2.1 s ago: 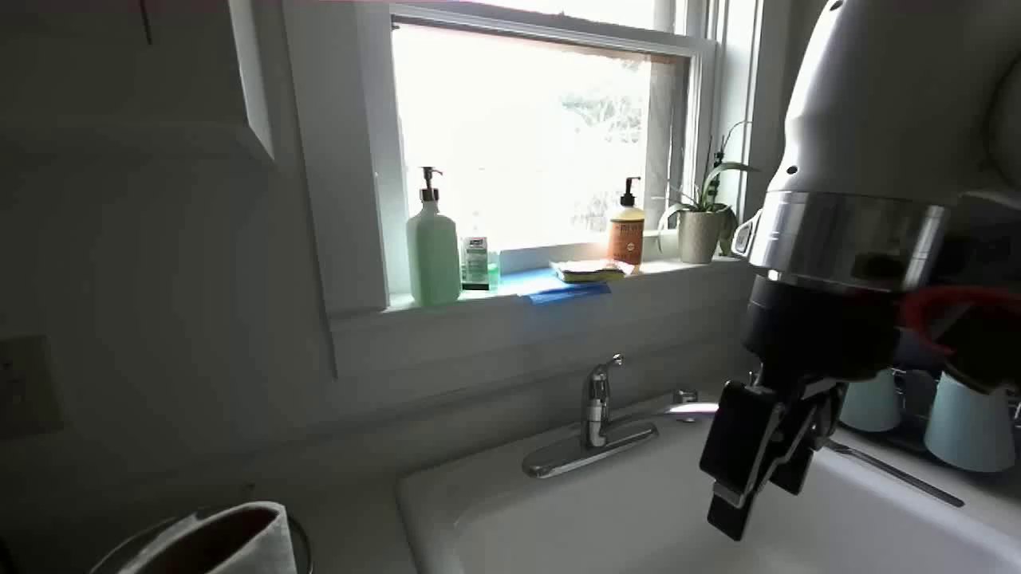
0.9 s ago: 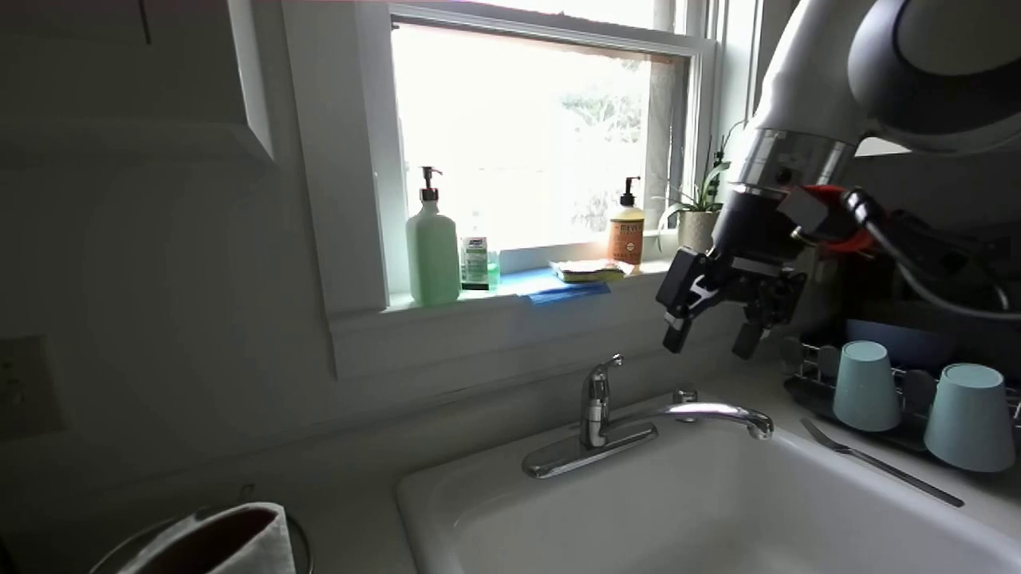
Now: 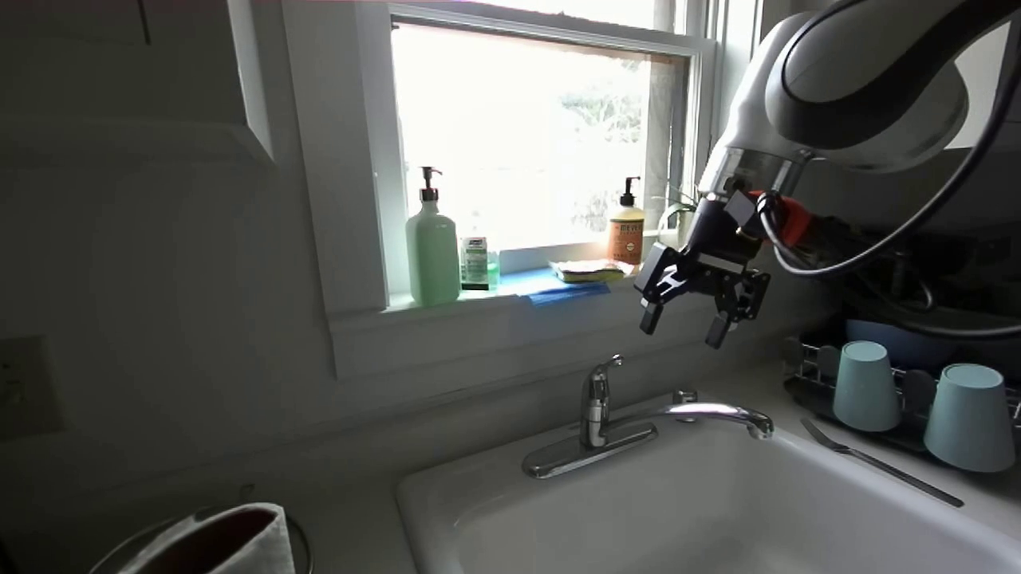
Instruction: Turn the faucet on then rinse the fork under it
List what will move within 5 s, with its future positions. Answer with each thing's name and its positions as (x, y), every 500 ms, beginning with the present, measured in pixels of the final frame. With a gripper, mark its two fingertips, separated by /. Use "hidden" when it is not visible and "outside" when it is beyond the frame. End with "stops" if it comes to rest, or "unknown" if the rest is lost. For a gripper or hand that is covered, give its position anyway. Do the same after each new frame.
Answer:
gripper: (710, 346)/(649, 334) (679, 359)/(625, 343) (634, 368)/(582, 347) (612, 378)/(561, 353) (609, 377)/(560, 348) (608, 376)/(561, 344) (605, 371)/(560, 336) (605, 370)/(561, 335) (605, 369)/(561, 333) (606, 365)/(562, 329) (634, 344)/(584, 319)

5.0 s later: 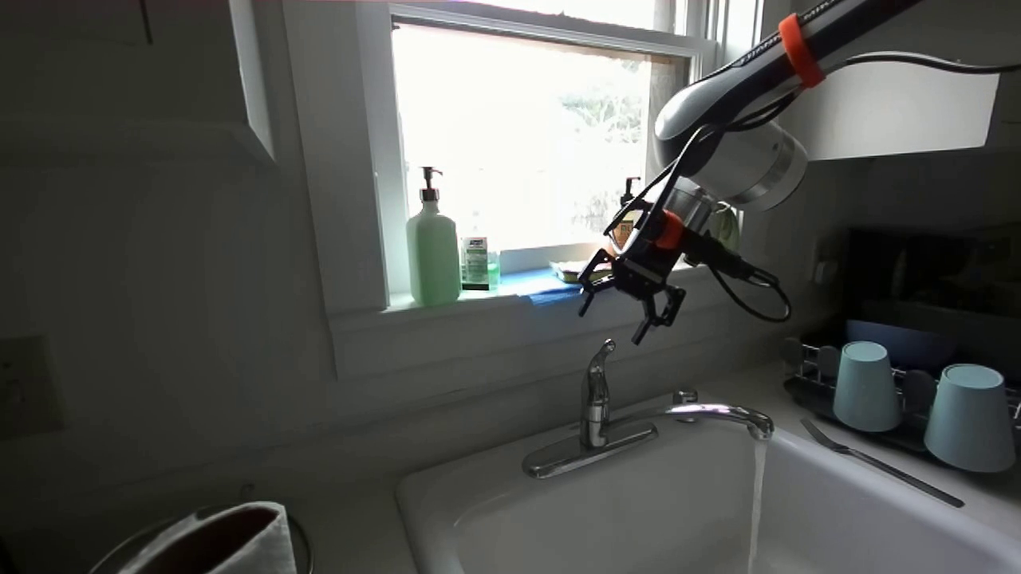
gripper: (634, 344)/(584, 319) (705, 352)/(647, 346) (780, 380)/(721, 388) (825, 390)/(763, 396) (832, 397)/(769, 404) (878, 415)/(814, 420) (899, 453)/(825, 449) (934, 460)/(856, 448) (937, 456)/(859, 444) (942, 460)/(862, 448) (945, 461)/(864, 450)

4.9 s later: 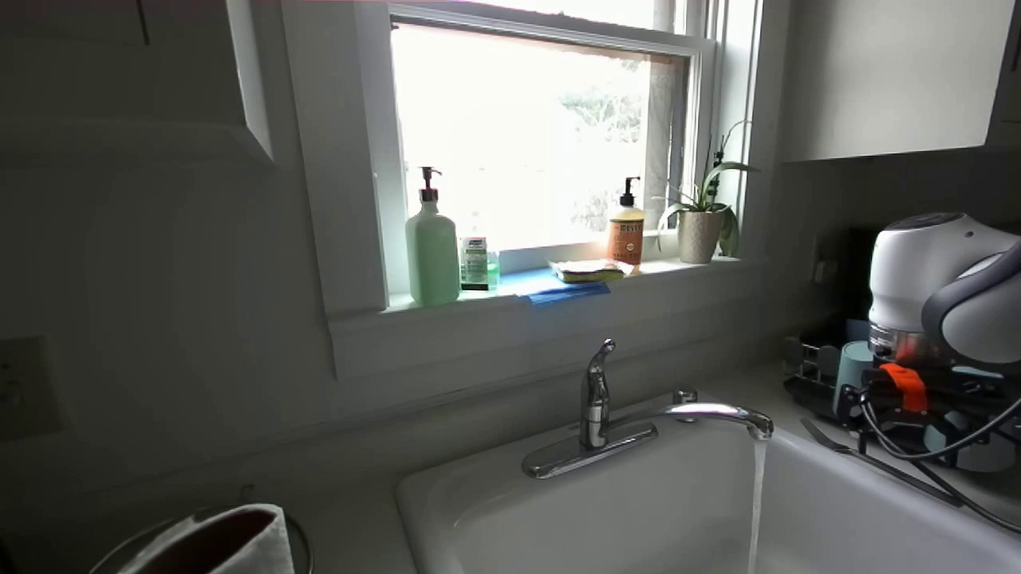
metal fork: (879, 464) (879, 464) (879, 464) (879, 464) (879, 464) (878, 463) (869, 460) (860, 452) (847, 446) (827, 442) (825, 441)
gripper: (944, 462)/(864, 450) (941, 468)/(862, 459) (945, 468)/(866, 460) (942, 474)/(867, 466) (924, 473)/(866, 467) (921, 474)/(864, 467) (923, 479)/(852, 468) (896, 477)/(865, 471) (882, 472)/(882, 472) (872, 451)/(872, 451) (866, 447)/(842, 443)

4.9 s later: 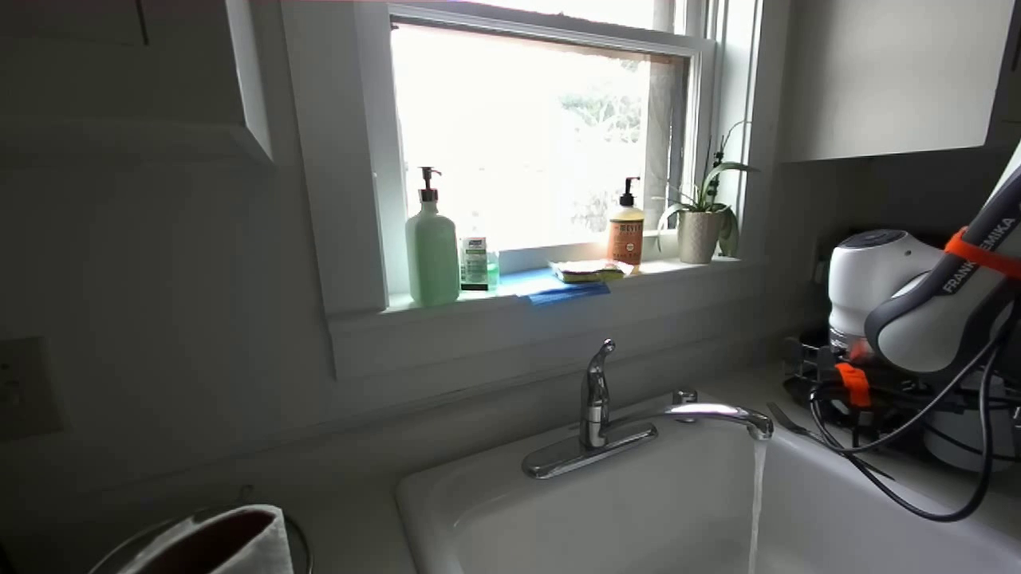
metal fork: (826, 442) (823, 440) (820, 438) (819, 438) (821, 438) (824, 439) (826, 440) (823, 440) (811, 435) (807, 431) (800, 422)
gripper: (872, 446)/(857, 443) (873, 444)/(824, 440) (875, 439)/(810, 438) (876, 438)/(811, 438) (868, 436)/(802, 429) (861, 439)/(796, 424) (860, 444)/(798, 423) (845, 449)/(800, 433) (816, 439)/(802, 434) (811, 437)/(805, 435) (808, 435)/(802, 433)

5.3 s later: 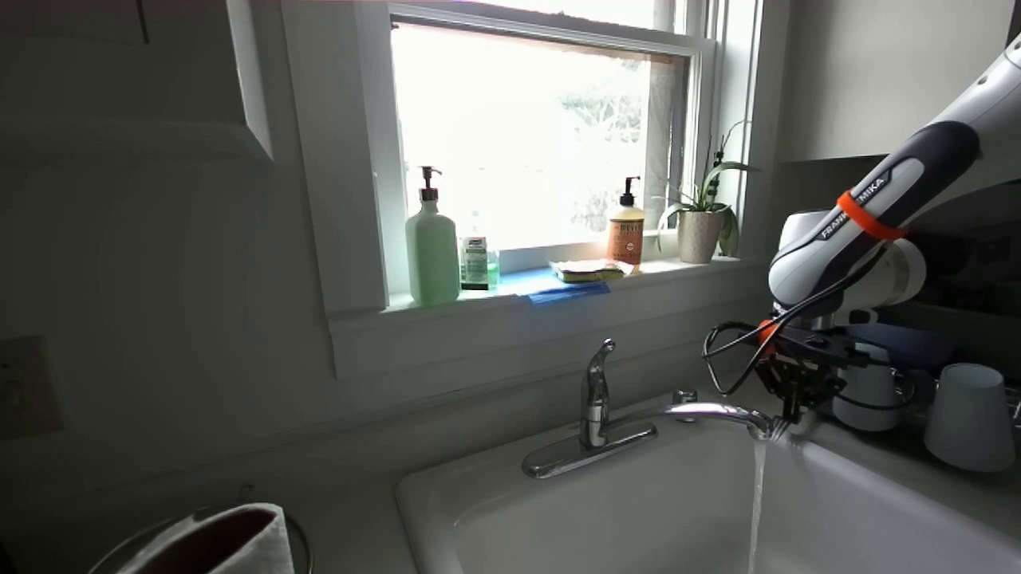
metal fork: (793, 413) (775, 402) (772, 403) (771, 419) (759, 437) (750, 456) (749, 462) (750, 452) (756, 445) (766, 457) (773, 448)
gripper: (796, 422)/(789, 419) (773, 409)/(766, 407) (776, 415)/(769, 414) (779, 420)/(772, 418) (762, 439)/(754, 438) (750, 455)/(742, 454) (749, 466)/(741, 465) (754, 453)/(746, 452) (758, 447)/(750, 446) (766, 461)/(758, 460) (766, 452)/(758, 451)

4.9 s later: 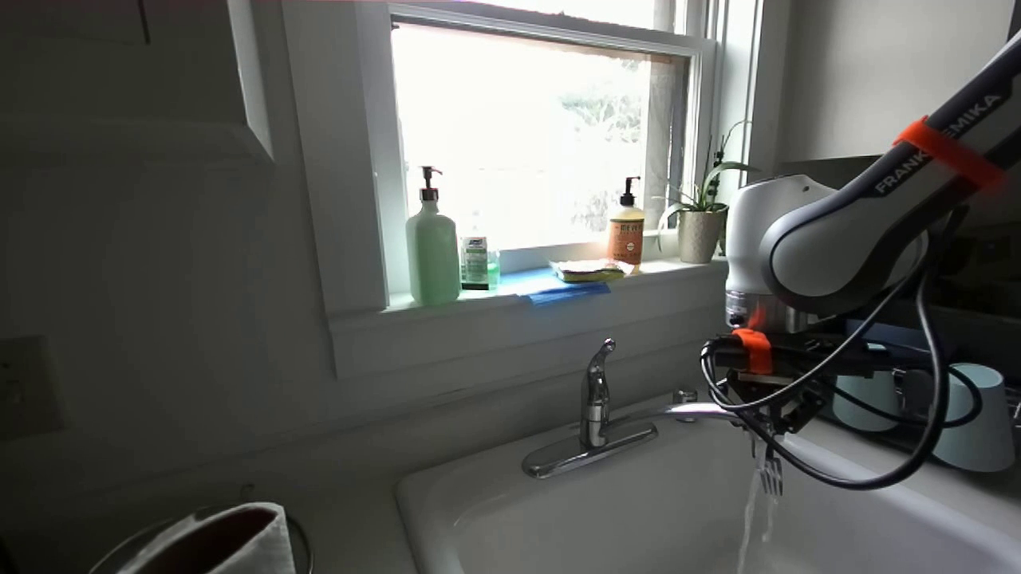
metal fork: (769, 453) (784, 435) (825, 424) (834, 425) (855, 444) (883, 469) (919, 477) (925, 484) (932, 486) stops
gripper: (766, 456)/(757, 455) (783, 438)/(775, 437) (824, 420)/(816, 421) (829, 420)/(821, 421) (841, 434)/(833, 435) (870, 463)/(863, 465) (904, 471)/(899, 474) (916, 468)/(901, 477) (925, 447)/(888, 471) (910, 408)/(857, 424) (896, 382)/(828, 378)

